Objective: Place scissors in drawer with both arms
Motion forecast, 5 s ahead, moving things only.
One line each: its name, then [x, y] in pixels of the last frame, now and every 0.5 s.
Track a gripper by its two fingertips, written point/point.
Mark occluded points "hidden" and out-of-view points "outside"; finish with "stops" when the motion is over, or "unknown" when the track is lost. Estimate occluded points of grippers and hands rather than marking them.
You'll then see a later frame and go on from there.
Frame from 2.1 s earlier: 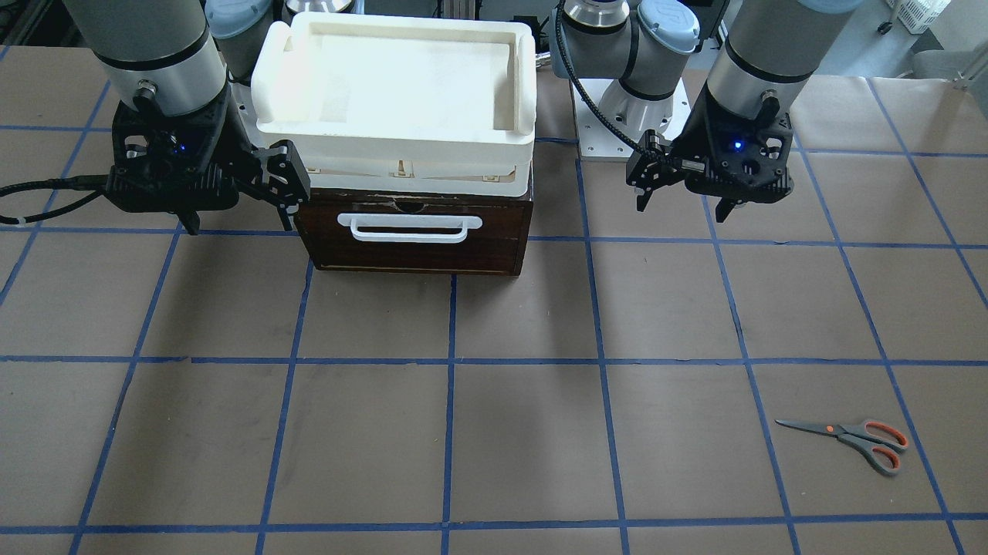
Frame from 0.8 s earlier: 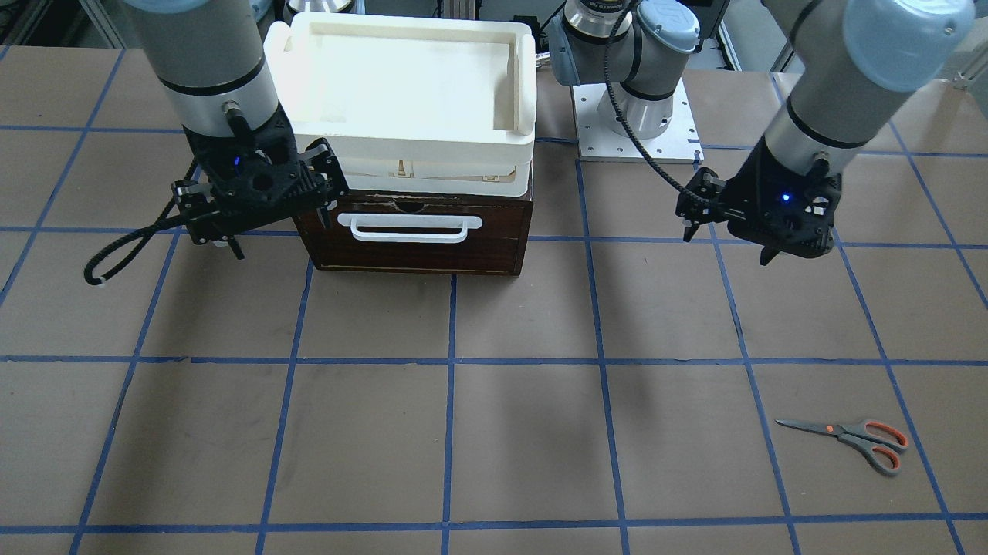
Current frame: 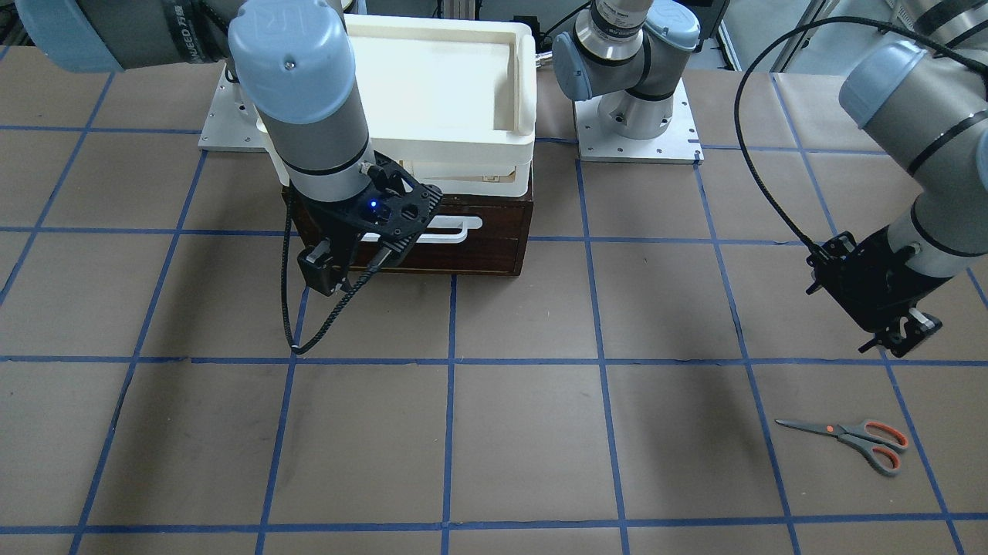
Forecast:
scissors with orange-grey handles: [857, 439] [857, 439] [857, 439] [857, 439] [857, 439] [857, 439] [858, 437] [861, 433] [861, 427] [849, 416] [836, 405]
robot's left gripper: [857, 346]/[809, 294] [872, 392]/[846, 334] [864, 427]/[852, 372] [852, 449]/[844, 395] [838, 454]/[832, 401] [835, 452]/[830, 401] [842, 449]/[835, 401] [841, 441]/[836, 409] [846, 434]/[843, 416] [844, 427]/[842, 408] [823, 413]/[822, 394]
robot's right gripper: [388, 230]/[347, 285] [402, 230]/[369, 287] [403, 229]/[379, 289] [398, 225]/[381, 285] [403, 223]/[391, 284] [400, 224]/[397, 284] [399, 228]/[397, 288] [398, 226]/[396, 285] stops

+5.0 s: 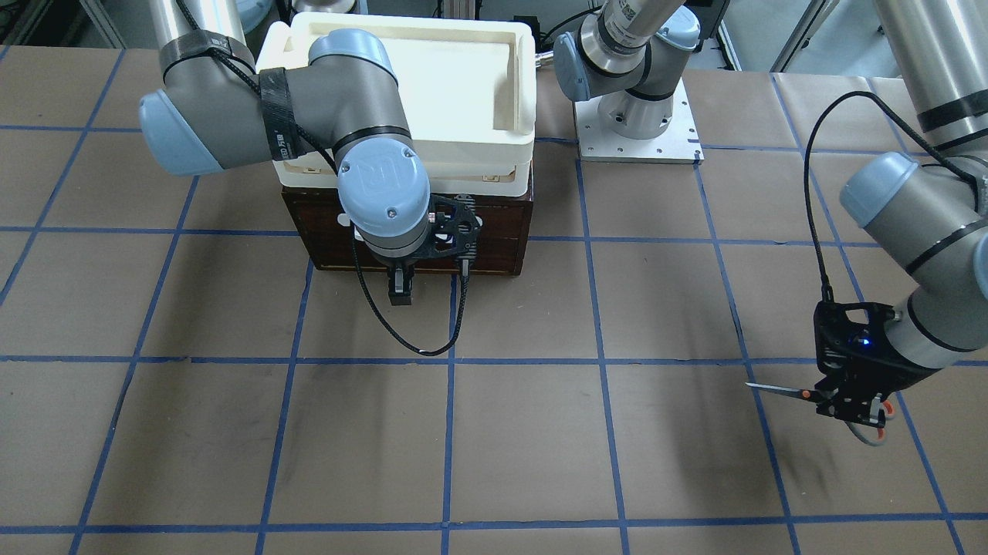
scissors with orange-grey handles: [835, 404] [830, 394] [827, 389] stops
wooden drawer with white handle: [414, 204] [414, 204] [414, 204] [414, 204] [414, 204] [414, 204] [413, 206] [412, 213] [412, 218] [412, 224] [409, 236]
robot's left gripper: [820, 412]/[818, 392] [807, 400]/[805, 380] [809, 396]/[808, 376] stops
robot's right gripper: [404, 224]/[404, 282] [405, 224]/[404, 282] [406, 223]/[406, 281] [409, 225]/[409, 281] [409, 226]/[410, 283] [410, 230]/[410, 287] [411, 242]/[411, 300] [413, 254]/[413, 313] [414, 263]/[414, 322] [414, 279]/[414, 338] [410, 297]/[409, 358]

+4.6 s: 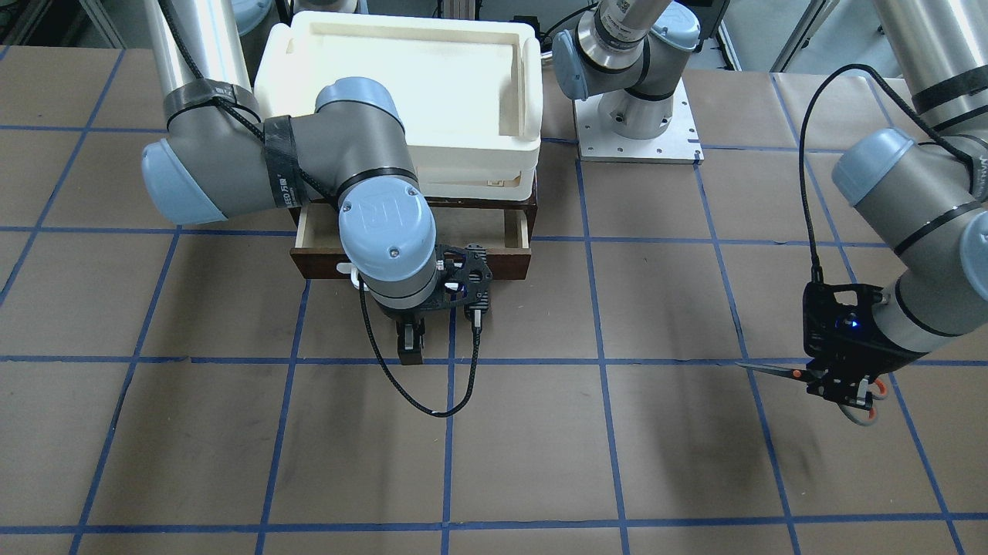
scissors with orange-grey handles: [826, 384] [825, 384] [824, 384] [824, 384] [823, 384] [822, 384] [807, 382] [785, 380] [764, 378] [683, 349] [602, 315]
wooden drawer with white handle: [412, 225] [408, 239] [406, 251] [408, 260] [408, 264] stops
robot's left gripper: [809, 391]/[808, 371] [808, 391]/[808, 371] [808, 391]/[807, 371] [807, 392]/[807, 372] [807, 392]/[807, 372] [805, 391]/[805, 371] [803, 391]/[803, 371] [791, 391]/[790, 371] [750, 385]/[750, 364] [672, 362]/[671, 341] [577, 316]/[577, 296]
robot's right gripper: [415, 283]/[414, 343] [408, 301]/[407, 363] [406, 320]/[405, 382] [408, 332]/[408, 395] [409, 339]/[409, 402] [408, 345]/[408, 410] [407, 348]/[406, 412] [406, 348]/[403, 414] [358, 323]/[338, 394] [325, 279]/[277, 344] [289, 236]/[218, 287]

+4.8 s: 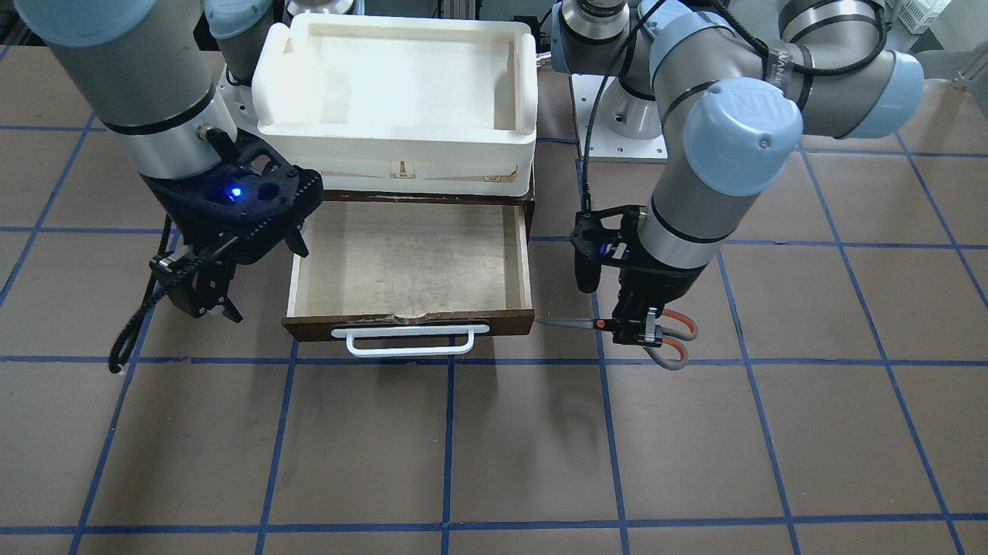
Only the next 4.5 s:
scissors with orange-grey handles: [638, 331] [563, 297] [490, 264] [479, 270] [468, 276] [459, 281] stops
robot's left gripper: [620, 340]/[619, 319] [539, 298]/[540, 278] [475, 268]/[478, 250] [447, 257]/[451, 239] [446, 261]/[450, 243] [445, 268]/[451, 241] [482, 277]/[471, 239] [618, 290]/[560, 257] [691, 243]/[615, 232] [724, 225]/[649, 221]
robot's right gripper: [302, 256]/[240, 315] [287, 223]/[211, 269] [271, 205]/[189, 243] [257, 205]/[170, 237] [248, 206]/[158, 227] [237, 206]/[144, 220] [239, 204]/[146, 215] [241, 190]/[149, 195] [244, 186]/[153, 186] [248, 184]/[159, 181]

